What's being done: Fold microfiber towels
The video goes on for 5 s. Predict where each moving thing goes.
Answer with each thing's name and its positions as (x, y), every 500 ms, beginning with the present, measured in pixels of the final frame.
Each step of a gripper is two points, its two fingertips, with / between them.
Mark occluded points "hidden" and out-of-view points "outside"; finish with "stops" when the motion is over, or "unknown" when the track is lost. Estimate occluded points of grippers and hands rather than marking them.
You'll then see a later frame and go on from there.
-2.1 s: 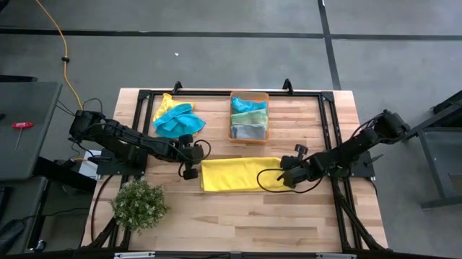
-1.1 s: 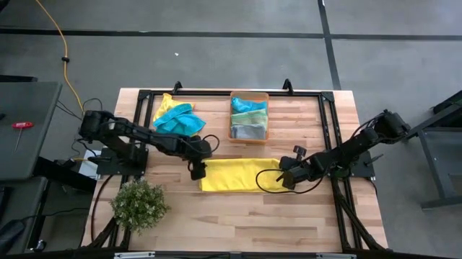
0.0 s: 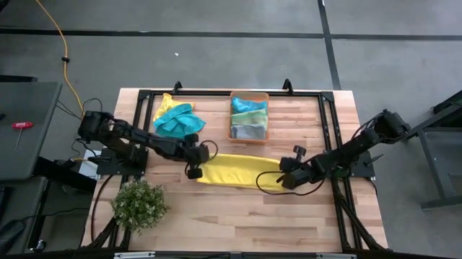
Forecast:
yellow microfiber towel: (243, 172) (241, 173) (241, 177) (241, 183) stops
robot's left gripper: (202, 158)/(202, 158) (202, 160)/(202, 160) (199, 168)/(199, 168) (198, 170)/(198, 170) (197, 174)/(197, 174) (197, 175)/(197, 176) (199, 178)/(197, 183) (200, 177)/(198, 184) (215, 170)/(213, 177) stops
robot's right gripper: (282, 165)/(282, 164) (278, 170)/(278, 170) (280, 179)/(280, 179) (283, 186)/(283, 186) (281, 193)/(281, 193) (282, 194)/(282, 194) (283, 198)/(284, 189) (293, 194)/(295, 184) (299, 192)/(302, 183) (282, 194)/(285, 186) (282, 197)/(288, 195)

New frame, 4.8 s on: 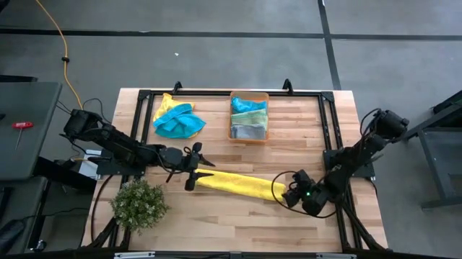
yellow microfiber towel: (240, 185) (240, 185) (240, 185) (240, 184) (242, 181) (253, 176) (252, 176) (248, 176) (241, 177) (234, 178) (230, 178)
robot's left gripper: (215, 167)/(214, 175) (215, 167)/(214, 174) (215, 165)/(214, 173) (215, 164)/(214, 172) (215, 164)/(214, 171) (215, 163)/(215, 171) (213, 174)/(212, 177) (205, 192)/(205, 192) (211, 186)/(211, 186) (213, 183)/(213, 183) (213, 182)/(213, 182)
robot's right gripper: (281, 195)/(287, 191) (280, 195)/(286, 194) (275, 194)/(281, 193) (280, 190)/(285, 189) (283, 181)/(288, 179) (295, 169)/(295, 169) (288, 166)/(288, 166) (278, 168)/(278, 168) (263, 169)/(263, 169) (242, 174)/(242, 174) (229, 178)/(229, 178)

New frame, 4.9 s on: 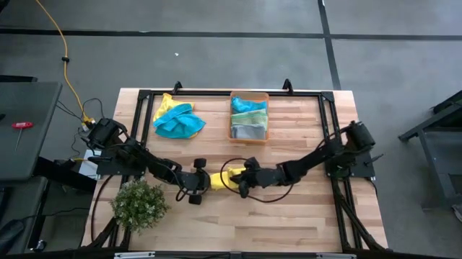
robot's left gripper: (213, 182)/(213, 182) (213, 182)/(213, 182) (213, 182)/(213, 182) (213, 182)/(213, 182) (206, 184)/(206, 184) (213, 171)/(213, 171) (224, 179)/(224, 179) (220, 187)/(220, 187) (219, 187)/(219, 187) stops
robot's right gripper: (230, 178)/(230, 178) (225, 176)/(225, 176) (216, 176)/(216, 176) (215, 179)/(217, 175) (226, 177)/(230, 167) (243, 170)/(244, 169) (244, 172)/(244, 172) (249, 168)/(249, 168) (256, 176)/(257, 174) (244, 182)/(251, 176) (239, 181)/(245, 177)

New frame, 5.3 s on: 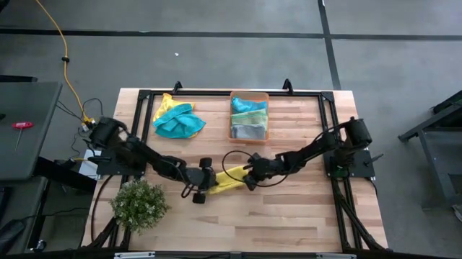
yellow microfiber towel: (229, 180) (232, 152) (220, 117) (221, 106) (234, 109) (239, 109) (221, 98) (219, 95) (231, 97) (243, 97) (260, 97)
orange basket with folded towels: (249, 117) (249, 117) (249, 117) (249, 117) (249, 117) (249, 117) (249, 117) (249, 117) (253, 119) (260, 121) (269, 123)
robot's left gripper: (218, 186)/(218, 186) (208, 180)/(208, 180) (203, 168)/(203, 168) (202, 164)/(202, 164) stops
robot's right gripper: (244, 177)/(245, 177) (245, 157)/(245, 157) (223, 109)/(223, 109) (233, 109)/(233, 109) (253, 111)/(253, 111) (263, 108)/(263, 108) (232, 97)/(232, 97) (223, 94)/(223, 94) (246, 99)/(246, 99) (261, 100)/(261, 100) (276, 96)/(276, 96)

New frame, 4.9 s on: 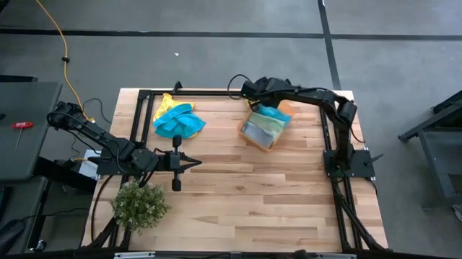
yellow microfiber towel: (256, 99) (276, 91) (284, 78) (266, 78) (273, 79) (281, 83) (285, 94) (289, 104) stops
orange basket with folded towels: (267, 123) (274, 125) (274, 125) (274, 125) (274, 125) (274, 125) (274, 125) (274, 125) (276, 127) (278, 130) (280, 132)
robot's left gripper: (202, 163)/(202, 163) (202, 163)/(202, 163) (202, 163)/(202, 163) (202, 163)/(202, 163) (202, 164)/(202, 164) (202, 163)/(202, 163) (201, 163)/(201, 163) (211, 144)/(211, 144) (238, 120)/(238, 120) (247, 129)/(247, 129) (253, 153)/(253, 153)
robot's right gripper: (271, 96)/(271, 96) (291, 91)/(291, 91) (294, 76)/(294, 76) (272, 73)/(272, 73) (277, 80)/(277, 80) (301, 85)/(301, 85) (298, 98)/(298, 98) (297, 106)/(297, 106) (296, 105)/(296, 105) (296, 106)/(296, 106) (296, 109)/(296, 109)

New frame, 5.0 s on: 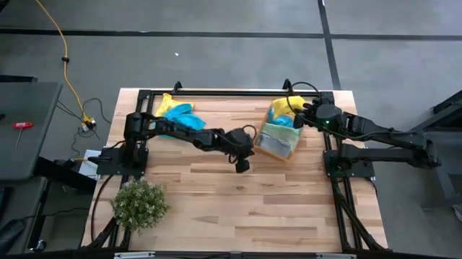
yellow microfiber towel: (289, 106) (287, 106) (287, 106) (275, 106) (264, 105) (275, 108) (279, 115) (288, 115) (294, 116) stops
orange basket with folded towels: (280, 132) (280, 133) (281, 133) (284, 135) (284, 135) (284, 136) (286, 137) (291, 138) (297, 140) stops
robot's left gripper: (253, 153)/(253, 153) (248, 135)/(248, 135) (253, 139)/(253, 139) (259, 156)/(259, 156) (259, 156)/(259, 156) (259, 156)/(259, 156) (259, 156)/(259, 156) (259, 156)/(259, 156) (258, 155)/(258, 155) (266, 148)/(266, 148) (272, 143)/(272, 143)
robot's right gripper: (296, 109)/(296, 109) (293, 109)/(293, 109) (293, 109)/(293, 109) (280, 108)/(281, 108) (271, 105)/(271, 105) (282, 112)/(282, 112) (296, 121)/(296, 121) (303, 126)/(304, 125) (312, 127)/(313, 127) stops

